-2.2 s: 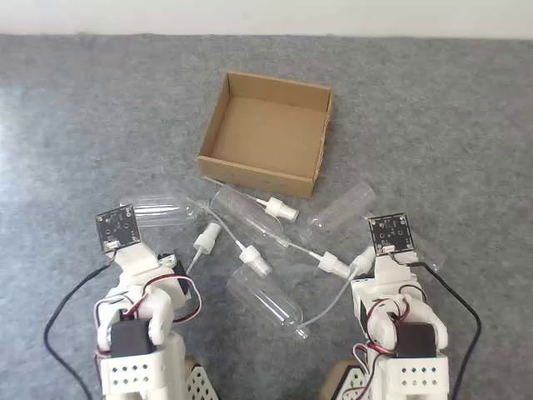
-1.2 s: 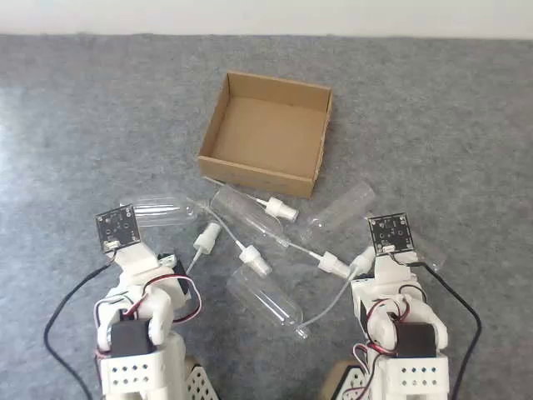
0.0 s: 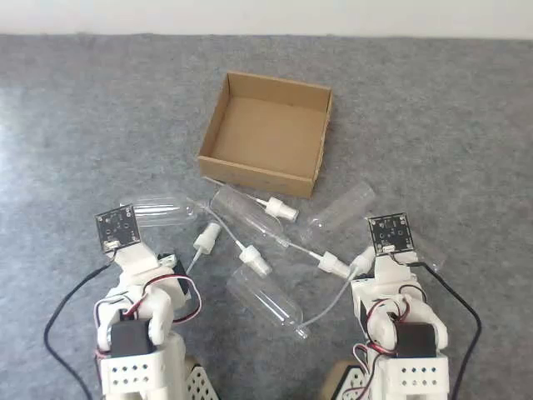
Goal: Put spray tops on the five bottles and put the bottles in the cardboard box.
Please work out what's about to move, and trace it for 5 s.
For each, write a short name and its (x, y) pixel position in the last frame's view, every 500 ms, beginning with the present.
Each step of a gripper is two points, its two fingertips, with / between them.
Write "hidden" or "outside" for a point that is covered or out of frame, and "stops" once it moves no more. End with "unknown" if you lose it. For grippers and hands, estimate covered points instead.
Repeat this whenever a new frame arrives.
right gripper: (366, 276)/(375, 275) (366, 276)/(375, 275) (366, 276)/(375, 275) (375, 265)/(384, 265) (398, 238)/(406, 239) (409, 231)/(416, 232) (403, 235)/(411, 234) (395, 249)/(412, 239) (389, 259)/(415, 238) (387, 259)/(418, 231) (386, 260)/(417, 229)

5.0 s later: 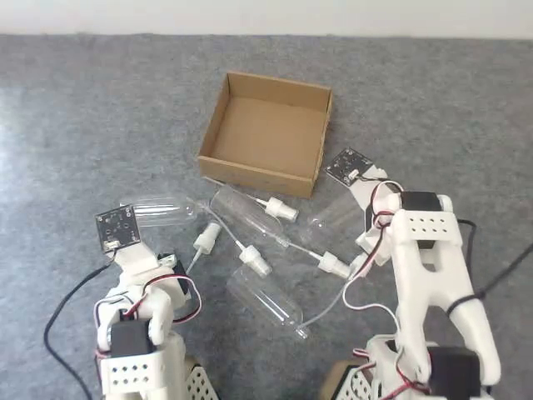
white spray top with tube: (353, 274) (353, 274) (353, 274) (353, 274) (353, 274) (353, 274) (353, 274) (352, 278) (351, 282) stops
right gripper: (386, 260)/(417, 229) (386, 261)/(418, 230) (395, 254)/(424, 224) (394, 253)/(423, 224) (392, 253)/(418, 225) (392, 252)/(415, 227) (391, 255)/(413, 229) (383, 253)/(408, 227) (375, 251)/(402, 225) (358, 235)/(389, 212) (326, 198)/(365, 181)

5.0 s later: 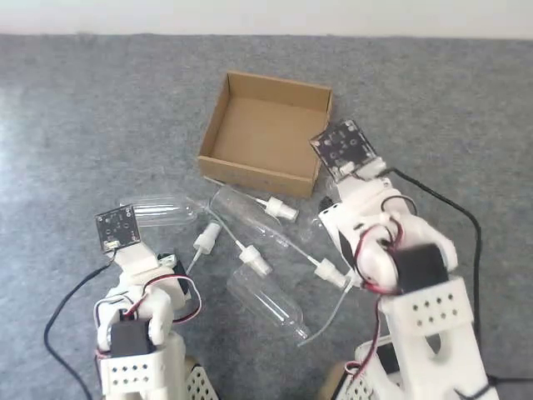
left gripper: (161, 255)/(171, 255) (161, 255)/(171, 255) (161, 255)/(171, 255) (161, 255)/(171, 255) (159, 252)/(169, 252) (155, 244)/(164, 244) (137, 233)/(164, 238) (131, 231)/(163, 239) (131, 230)/(164, 240) (157, 235)/(190, 248) (171, 234)/(203, 249)
right gripper: (326, 198)/(365, 181) (326, 204)/(366, 186) (326, 210)/(366, 191) (326, 210)/(367, 191) (326, 209)/(367, 191) (324, 207)/(364, 189) (329, 206)/(369, 188) stops

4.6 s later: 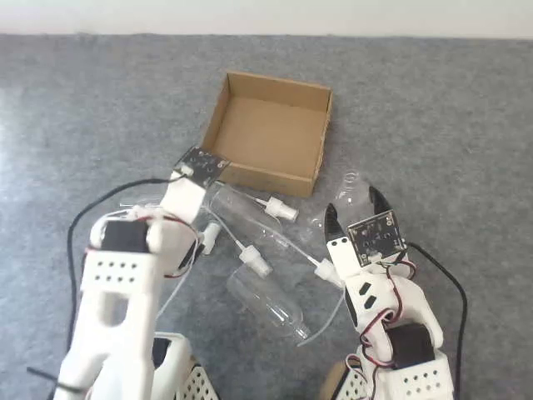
clear plastic bottle: (356, 209) (356, 209) (356, 209) (356, 209) (356, 209) (356, 209) (356, 209) (356, 209) (353, 209) (346, 209) (325, 208)
white spray top with tube: (199, 252) (199, 252) (199, 252) (199, 252) (198, 253) (198, 254) (195, 262) (191, 255) (188, 233) (185, 209) (184, 172)
left gripper: (162, 237)/(196, 250) (173, 234)/(205, 249) (178, 237)/(207, 251) (182, 234)/(210, 247) (188, 235)/(212, 247) (193, 238)/(213, 248) (194, 247)/(210, 256) (190, 241)/(206, 251) (186, 219)/(204, 227) (180, 191)/(198, 196) (177, 158)/(198, 162)
right gripper: (331, 203)/(371, 186) (331, 203)/(371, 186) (331, 203)/(371, 186) (331, 203)/(371, 186) (331, 203)/(371, 186) (331, 203)/(371, 186) (331, 203)/(371, 186) (331, 203)/(371, 186) (328, 203)/(368, 186) (320, 202)/(360, 187) (298, 200)/(336, 181)

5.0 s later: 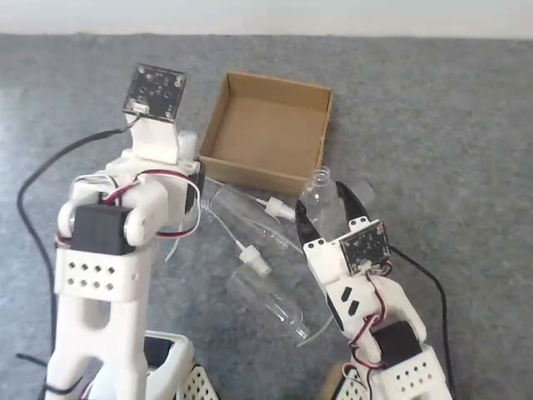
clear plastic bottle: (325, 208) (317, 206) (308, 203) (283, 217) (269, 229) (264, 233) (261, 237) stops
white spray top with tube: (184, 172) (179, 138) (174, 109) (166, 100) (153, 107) (167, 130) (182, 136) (177, 147) (185, 157) (196, 162) (207, 170)
left gripper: (177, 158)/(198, 162) (167, 125)/(190, 124) (157, 97)/(182, 92) (147, 93)/(173, 82) (130, 101)/(157, 87) (147, 126)/(176, 114) (161, 132)/(191, 121) (153, 146)/(185, 134) (162, 151)/(193, 143) (174, 153)/(204, 147) (186, 158)/(214, 155)
right gripper: (298, 200)/(336, 181) (290, 198)/(328, 177) (281, 196)/(320, 173) (257, 212)/(293, 182) (244, 229)/(277, 197) (238, 235)/(270, 200) (235, 239)/(266, 203) stops

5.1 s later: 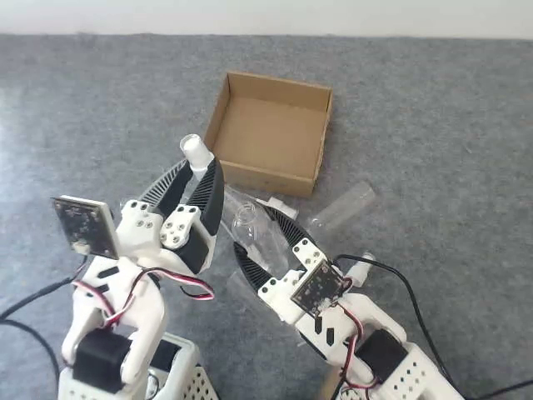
clear plastic bottle: (261, 240) (261, 240) (266, 237) (270, 235) (273, 233) (271, 234) (265, 238) (262, 239) (265, 236) (267, 234) (268, 233)
white spray top with tube: (209, 172) (227, 181) (239, 186) (250, 191) (257, 194) (255, 196) (248, 205) (245, 207) (246, 203) (247, 198) (247, 197)
left gripper: (188, 159)/(216, 157) (208, 171)/(235, 170) (221, 176)/(249, 180) (233, 180)/(263, 189) (232, 180)/(270, 191) (192, 163)/(245, 168) (171, 154)/(226, 155) (175, 156)/(226, 156) (189, 161)/(234, 164) (204, 167)/(242, 171) (198, 167)/(243, 173)
right gripper: (234, 242)/(264, 206) (234, 242)/(264, 206) (238, 240)/(268, 204) (241, 238)/(272, 202) (244, 236)/(275, 200) (244, 236)/(274, 201) (238, 241)/(268, 206) (235, 242)/(265, 206) (238, 239)/(268, 204) (240, 236)/(270, 202) (241, 235)/(272, 201)

